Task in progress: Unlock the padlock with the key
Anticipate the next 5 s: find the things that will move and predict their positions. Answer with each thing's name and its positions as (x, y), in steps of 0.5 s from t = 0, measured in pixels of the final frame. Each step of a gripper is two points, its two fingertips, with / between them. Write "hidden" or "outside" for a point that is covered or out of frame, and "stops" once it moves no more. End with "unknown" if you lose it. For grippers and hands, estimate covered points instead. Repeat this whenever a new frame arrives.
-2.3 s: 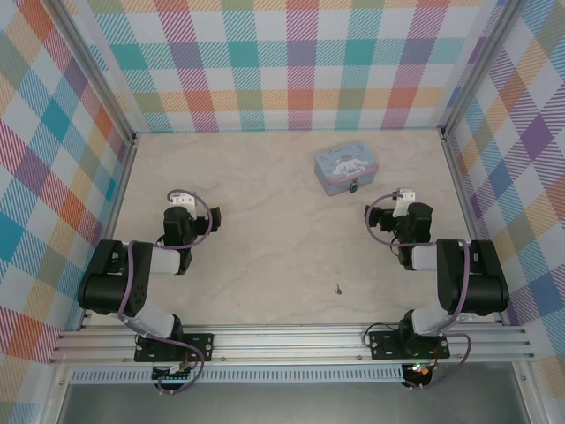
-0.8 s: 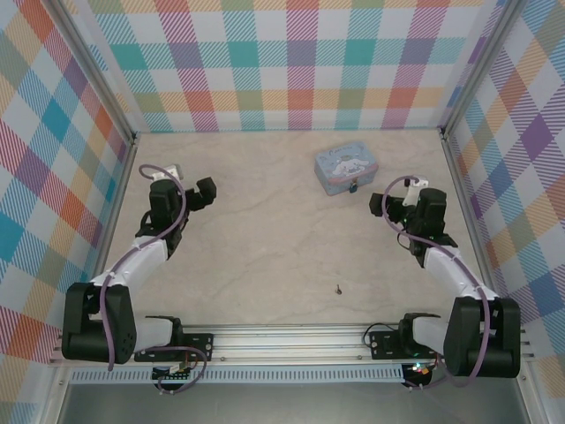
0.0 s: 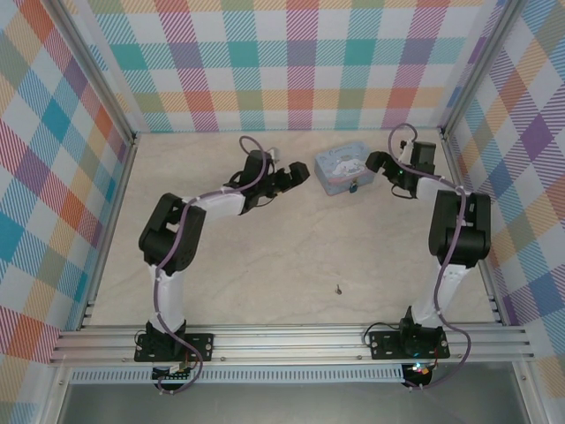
light blue cartoon tin box: (346, 168) (346, 168) (340, 173) (315, 196) (297, 214) (289, 222) stops
small teal padlock: (353, 187) (353, 187) (343, 193) (314, 219) (289, 235) (277, 242) stops
robot's left gripper: (287, 184)/(307, 173) (319, 174)/(338, 164) (316, 178)/(335, 167) (288, 202)/(310, 192) (266, 216)/(289, 205) (254, 203)/(276, 191) (236, 206)/(260, 197) (235, 208)/(259, 200) (236, 210)/(261, 202) (237, 211)/(261, 202) (249, 217)/(265, 202)
robot's right gripper: (370, 161)/(389, 172) (358, 150)/(374, 160) (351, 161)/(366, 170) (324, 191)/(341, 198) (302, 221)/(319, 226) (305, 235)/(327, 238) (333, 279)/(352, 283) (335, 293)/(345, 294) (338, 291)/(342, 291) (339, 285)/(339, 285) (324, 247)/(324, 247)

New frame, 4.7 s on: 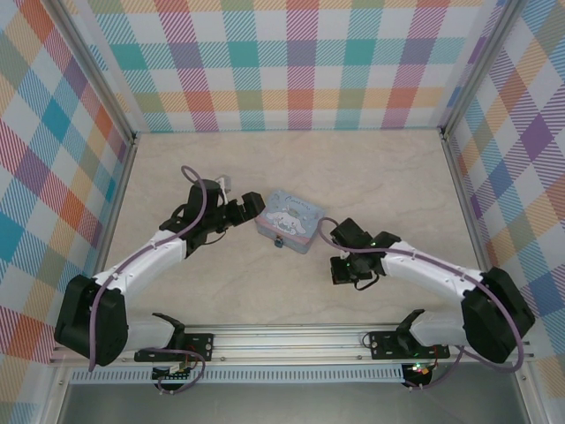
small metal key: hidden hidden hidden hidden hidden hidden hidden (317, 175) (315, 191) (313, 201) (313, 204)
robot's left gripper: (238, 214)/(261, 202) (260, 216)/(273, 201) (287, 218)/(294, 209) (302, 223)/(308, 217) (304, 224)/(307, 220) (305, 221)/(306, 221) (303, 213)/(303, 213) (313, 175)/(313, 175) (311, 188)/(311, 188) (311, 200)/(311, 200) (311, 203)/(311, 203)
robot's right gripper: (337, 277)/(337, 277) (319, 235)/(319, 235) (313, 227)/(313, 227) (310, 226)/(310, 226) (309, 226)/(309, 226) (309, 226)/(309, 226) (316, 234)/(330, 219) (320, 214)/(327, 203) (323, 203)/(323, 189) (316, 207)/(315, 198) (315, 208)/(315, 204)

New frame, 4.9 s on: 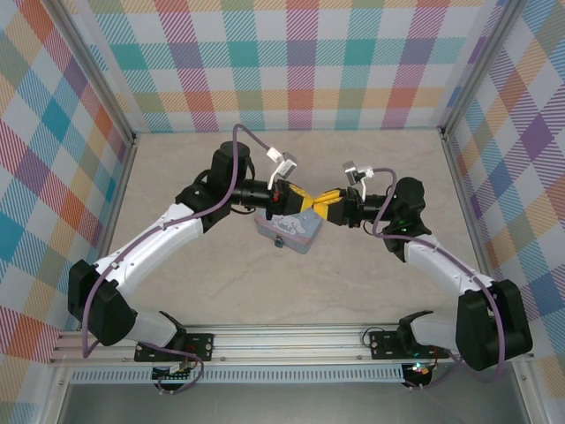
robot's left gripper: (311, 202)/(312, 202) (311, 203)/(311, 203) (310, 204)/(310, 204) (308, 200)/(310, 206) (284, 181)/(294, 194) (297, 188)/(305, 199) (306, 195)/(309, 199) (307, 201)/(307, 201) stops
robot's right gripper: (315, 207)/(314, 203) (315, 210)/(315, 207) (312, 212)/(312, 212) (314, 215)/(314, 215) (315, 212)/(315, 212) (306, 210)/(306, 210) (305, 207)/(305, 207) (307, 217)/(307, 210) (305, 217)/(305, 210) (303, 211)/(303, 205) (302, 211)/(302, 208)

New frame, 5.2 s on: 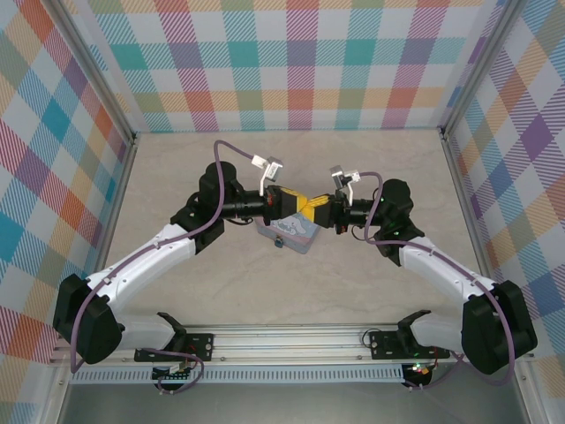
robot's left gripper: (306, 201)/(306, 201) (305, 200)/(307, 202) (269, 181)/(285, 190) (258, 237)/(276, 244) (266, 239)/(283, 246) (272, 243)/(287, 250) (276, 241)/(288, 247) (281, 243)/(289, 246) (282, 244)/(290, 245) (282, 243)/(291, 243) (277, 232)/(290, 235)
robot's right gripper: (302, 211)/(302, 209) (302, 210)/(302, 210) (307, 219)/(307, 219) (304, 223)/(305, 223) (298, 220)/(298, 220) (300, 222)/(300, 222) stops

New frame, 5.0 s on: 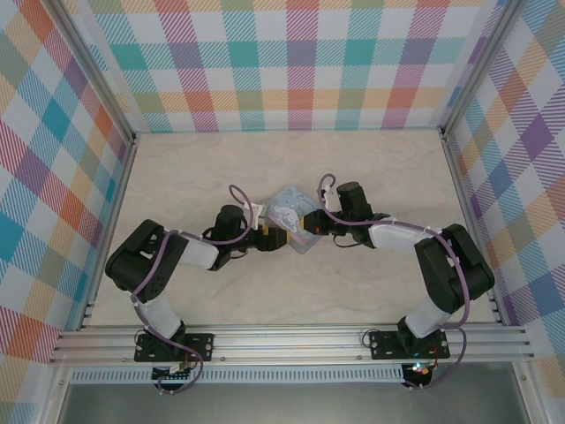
robot's left gripper: (277, 232)/(290, 235) (274, 235)/(288, 239) (275, 233)/(290, 239) (281, 235)/(291, 239) (283, 241)/(292, 241) (284, 241)/(292, 238) (284, 239)/(292, 235) (282, 236)/(288, 232) (283, 233)/(287, 230) stops

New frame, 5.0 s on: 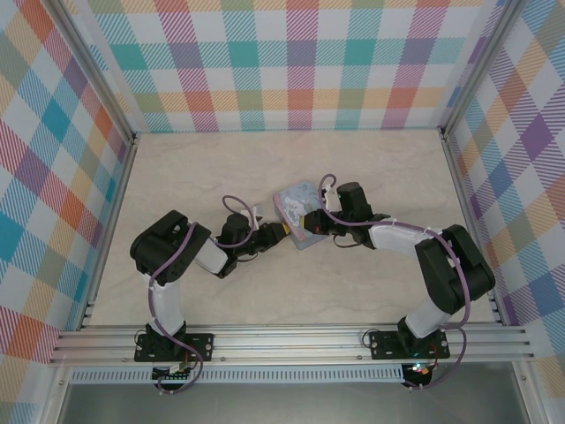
light blue cartoon tin box: (302, 216) (302, 216) (304, 215) (305, 215) (307, 215) (311, 217) (303, 212) (297, 208) stops
small metal key: (299, 218) (299, 218) (299, 218) (300, 218) (306, 223) (323, 242) (326, 232) (325, 227) (324, 238) (310, 240) (300, 237)
robot's left gripper: (285, 232)/(288, 230) (285, 232)/(289, 229) (286, 231)/(289, 227) (287, 229)/(290, 226) (288, 230)/(289, 229) (289, 229)/(290, 228) (290, 231)/(291, 230) (293, 234)/(294, 234) (294, 233)/(294, 232) (294, 231)/(295, 230) (297, 227)/(298, 227)
robot's right gripper: (302, 223)/(302, 223) (302, 223)/(302, 223) (301, 223)/(302, 223) (302, 223)/(302, 223) (307, 222)/(308, 222) (326, 252)/(326, 253) (333, 238)/(333, 238) (325, 219)/(326, 219) (331, 239)/(331, 239) (308, 252)/(308, 252) (303, 242)/(303, 242)

